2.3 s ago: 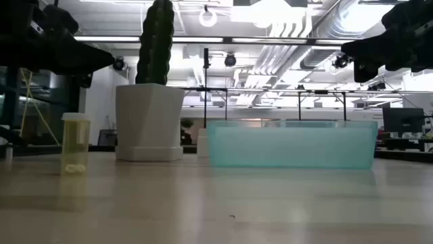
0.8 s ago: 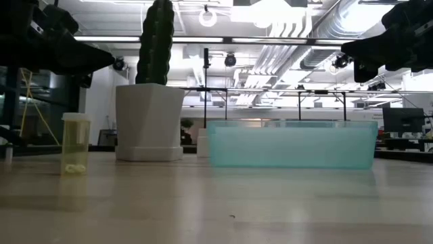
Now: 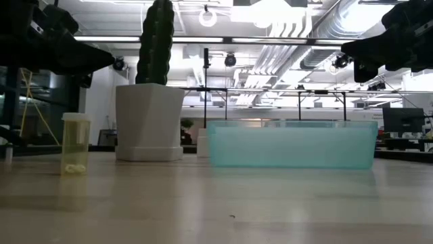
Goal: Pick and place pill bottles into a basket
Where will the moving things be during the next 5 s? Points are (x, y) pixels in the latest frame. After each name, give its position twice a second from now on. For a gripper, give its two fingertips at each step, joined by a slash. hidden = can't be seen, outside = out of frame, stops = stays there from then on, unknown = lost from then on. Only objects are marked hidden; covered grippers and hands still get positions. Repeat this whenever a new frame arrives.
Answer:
robot's left gripper: (114, 62)/(109, 56) (114, 62)/(109, 56) (114, 60)/(109, 54) (114, 62)/(111, 55) (115, 64)/(112, 56) (115, 68)/(112, 61) (115, 68)/(112, 61) (115, 68)/(112, 61) (115, 68)/(112, 61) (116, 70)/(113, 63) (115, 72)/(113, 65)
robot's right gripper: (344, 45)/(344, 45) (344, 45)/(344, 45) (344, 45)/(344, 45) (337, 49)/(337, 49) (340, 19)/(337, 27) (325, 10)/(322, 26) (296, 46)/(304, 55) (283, 80)/(293, 88) (278, 97)/(292, 106) (276, 118)/(293, 124) (273, 130)/(290, 135)

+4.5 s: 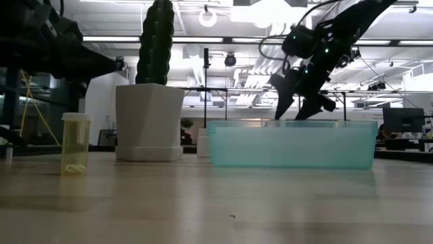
robot's right gripper: (276, 118)/(293, 124) (273, 130)/(290, 135) (275, 132)/(291, 136) (278, 134)/(292, 137) (279, 135)/(292, 138) (282, 136)/(292, 137) (280, 135)/(292, 137) (277, 133)/(290, 136) (277, 147)/(288, 149) (271, 143)/(282, 146) (271, 142)/(281, 145)

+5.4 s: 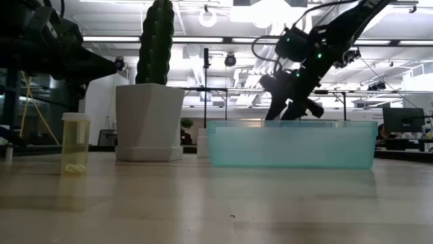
white pill bottle: (273, 128) (277, 109) (292, 108) hidden hidden hidden hidden hidden hidden hidden hidden
robot's right gripper: (267, 121)/(276, 125) (278, 105)/(285, 110) (304, 119)/(311, 121) (313, 136)/(320, 138) (313, 137)/(319, 140) (314, 138)/(319, 140) (265, 95)/(274, 103) (246, 123)/(260, 126) (257, 135)/(274, 135) (268, 156)/(285, 156) (274, 159)/(286, 158)

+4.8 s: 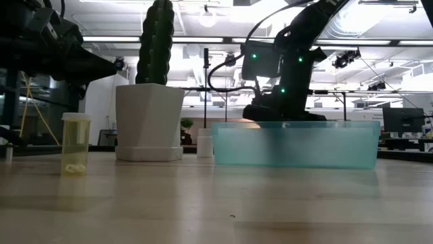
white pill bottle: hidden hidden hidden (248, 121) (248, 120) (240, 121) (235, 122) (234, 123) hidden hidden hidden
robot's right gripper: (272, 159)/(288, 158) (271, 156)/(281, 156) (237, 120)/(246, 121) (233, 106)/(241, 112) (237, 116)/(243, 121) (228, 116)/(235, 121) (225, 114)/(231, 118) (224, 115)/(231, 119) (223, 114)/(231, 119) (222, 101)/(230, 108) (235, 69)/(241, 78)

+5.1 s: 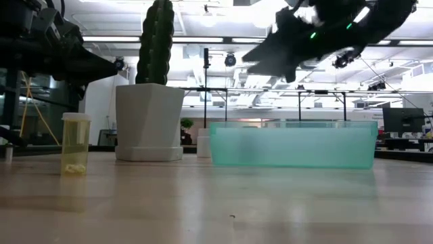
white pill bottle: hidden hidden hidden hidden hidden hidden hidden hidden (387, 97) (298, 93) hidden
robot's right gripper: (243, 58)/(247, 69) (311, 25)/(304, 46) (403, 20)/(380, 54) outside outside outside outside outside (380, 70)/(365, 77) (300, 84)/(297, 85) (306, 115)/(304, 116)

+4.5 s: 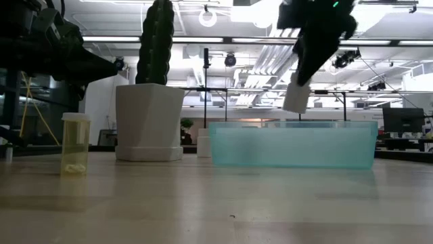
robot's right gripper: (300, 84)/(297, 85) (306, 115)/(304, 116) (317, 128)/(313, 129) (317, 129)/(313, 129) (280, 90)/(281, 92) (315, 6)/(297, 32) outside outside outside outside outside

